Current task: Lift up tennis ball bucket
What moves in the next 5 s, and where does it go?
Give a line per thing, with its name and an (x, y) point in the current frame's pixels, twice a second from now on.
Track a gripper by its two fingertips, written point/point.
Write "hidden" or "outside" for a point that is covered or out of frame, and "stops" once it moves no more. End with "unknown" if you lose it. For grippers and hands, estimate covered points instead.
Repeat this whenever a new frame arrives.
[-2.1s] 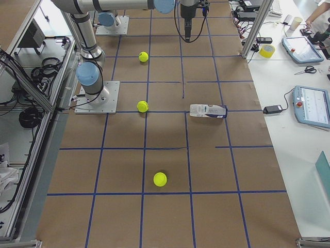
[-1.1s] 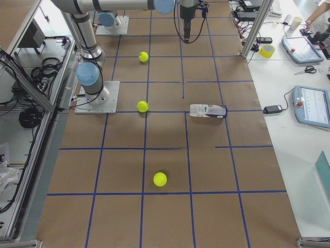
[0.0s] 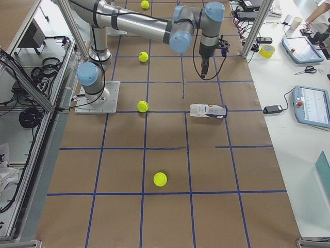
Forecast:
clear tennis ball can with blue rim: (208, 111) (208, 111) (208, 111) (208, 111) (208, 111) (208, 111) (208, 111) (208, 111) (209, 109) (210, 105) (212, 91)
robot's right gripper: (203, 66)/(203, 77) (211, 92)/(211, 104) (212, 101)/(212, 112) (211, 104)/(210, 116) (209, 105)/(209, 117) (208, 106)/(209, 117) (207, 106)/(208, 118) (207, 107)/(208, 118) (207, 107)/(208, 117) (208, 107)/(209, 114) (211, 91)/(214, 97)

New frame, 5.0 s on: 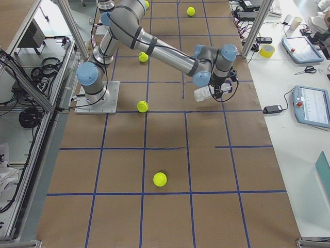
clear tennis ball can with blue rim: (212, 91) (206, 69) (202, 50) (195, 42) (187, 38) (184, 37) (185, 38) stops
robot's right gripper: (211, 91)/(214, 97) (206, 68)/(212, 73) (201, 49)/(208, 50) (192, 39)/(199, 39) (183, 38)/(190, 37) (180, 38)/(187, 37) (180, 40)/(190, 39) (181, 41)/(190, 40) (180, 40)/(191, 40) (182, 37)/(193, 36) (186, 31)/(198, 32)

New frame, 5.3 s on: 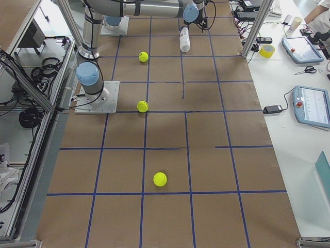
clear tennis ball can with blue rim: (185, 40) (185, 40) (185, 40) (185, 40) (185, 40) (185, 40) (185, 40) (185, 39) (186, 38) (190, 32) (194, 27)
robot's left gripper: outside (184, 3)/(186, 4) (185, 14)/(187, 14) (185, 20)/(187, 19) (185, 26)/(187, 25) (184, 29)/(185, 28) (183, 30)/(185, 28) (184, 31)/(185, 30) (186, 28)/(187, 28) (195, 20)/(195, 20) (197, 16)/(197, 16)
robot's right gripper: (189, 30)/(201, 32) (189, 31)/(201, 36) (185, 30)/(196, 38) (179, 31)/(188, 39) (180, 28)/(185, 38) (180, 27)/(184, 37) (180, 27)/(183, 37) (179, 28)/(181, 38) stops

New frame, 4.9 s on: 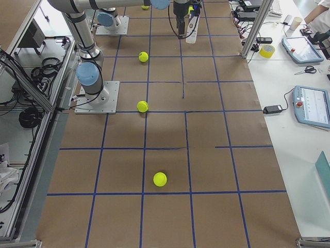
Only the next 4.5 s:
clear tennis ball can with blue rim: (193, 28) (196, 25) (198, 23) (200, 25) stops
robot's left gripper: (196, 17)/(196, 17) (199, 14)/(199, 14) (200, 15)/(200, 15) (202, 21)/(202, 21) (201, 20)/(202, 24) (199, 12)/(200, 19) outside/(198, 6) outside outside outside

